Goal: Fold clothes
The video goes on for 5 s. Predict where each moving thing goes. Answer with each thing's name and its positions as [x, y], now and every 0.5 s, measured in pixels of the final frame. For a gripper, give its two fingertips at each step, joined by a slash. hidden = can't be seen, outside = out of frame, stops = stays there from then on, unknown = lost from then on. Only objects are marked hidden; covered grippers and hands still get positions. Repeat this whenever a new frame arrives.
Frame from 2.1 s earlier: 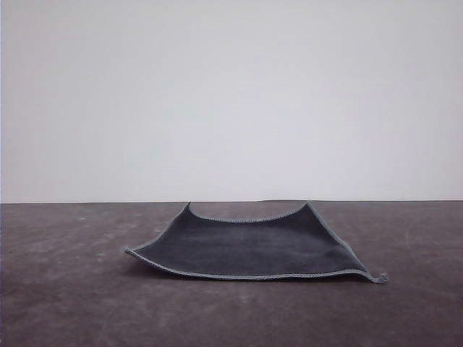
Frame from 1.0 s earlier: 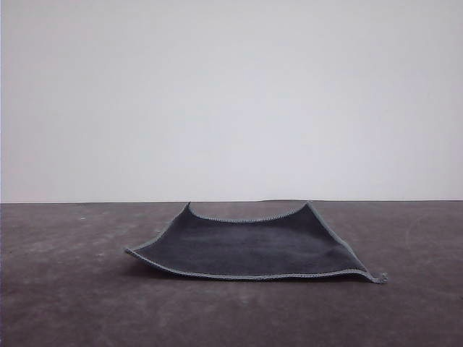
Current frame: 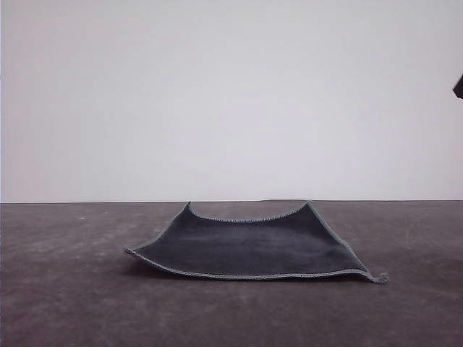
grey and purple cloth: [250, 247] [250, 247] [250, 247] [250, 247] [250, 247] [250, 247] [250, 247] [250, 247] [252, 247] [254, 240] [253, 231]
robot's left gripper: outside outside/[14, 67] outside/[17, 79] [67, 150]/[98, 131] [125, 192]/[151, 178] [166, 210]/[189, 199] [192, 226]/[213, 214] [195, 225]/[215, 213] [205, 220]/[205, 220] [192, 209]/[193, 209] [188, 200]/[188, 199]
robot's right gripper: [459, 89]/[460, 89] [436, 78]/[462, 92] [429, 81]/[458, 97] [374, 145]/[401, 162] [325, 177]/[346, 192] [304, 190]/[322, 204] [298, 200]/[315, 214] [286, 207]/[298, 219] [292, 214]/[292, 214] [295, 196]/[295, 196] [289, 176]/[289, 176]

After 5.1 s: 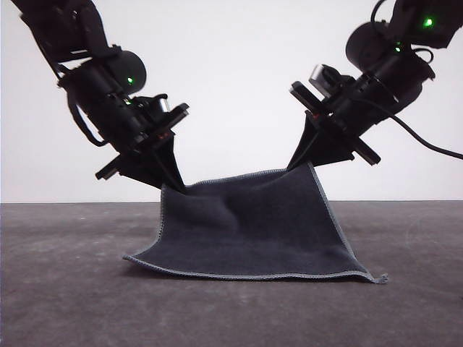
grey and purple cloth: [253, 230] [247, 227] [246, 237] [245, 247] [245, 254] [245, 254] [245, 254] [246, 254] [248, 255] [250, 245] [203, 236]
robot's left gripper: [185, 197]/[185, 197] [167, 202]/[167, 202] [158, 236]/[174, 225] [123, 172]/[148, 151] [29, 112]/[56, 93] outside outside outside outside outside outside
robot's right gripper: [285, 170]/[285, 170] [292, 175]/[292, 175] [303, 202]/[314, 211] [324, 118]/[336, 130] [389, 106]/[408, 121] [365, 161]/[387, 179] [324, 220]/[347, 237] [306, 230]/[326, 250] [331, 249]/[337, 255] [316, 217]/[316, 217] [209, 166]/[209, 166]

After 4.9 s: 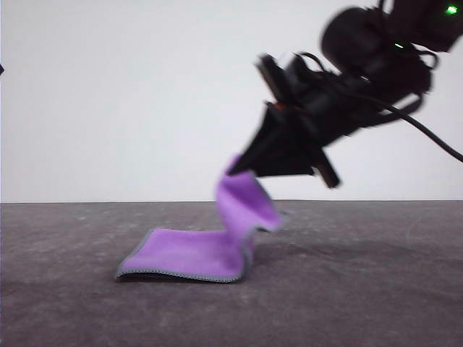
grey and purple cloth: [208, 237] [172, 234] [149, 250] stops
robot's right gripper: [234, 178]/[234, 178] [146, 179]/[146, 179] [109, 158]/[123, 182] [217, 154]/[235, 169] [321, 129]/[340, 137] [401, 126]/[424, 135] [417, 131]/[419, 131] [417, 131]/[419, 131] [417, 131]/[419, 131] [416, 129]/[418, 129] [461, 139]/[462, 139]

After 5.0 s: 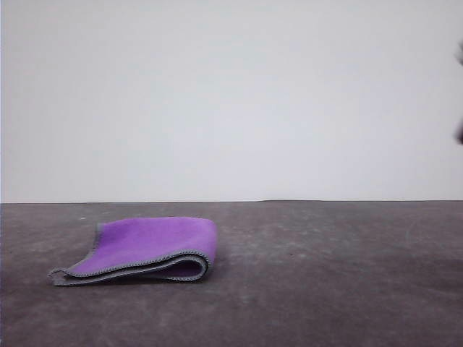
robot's right gripper: [461, 139]/[462, 139] outside outside stops

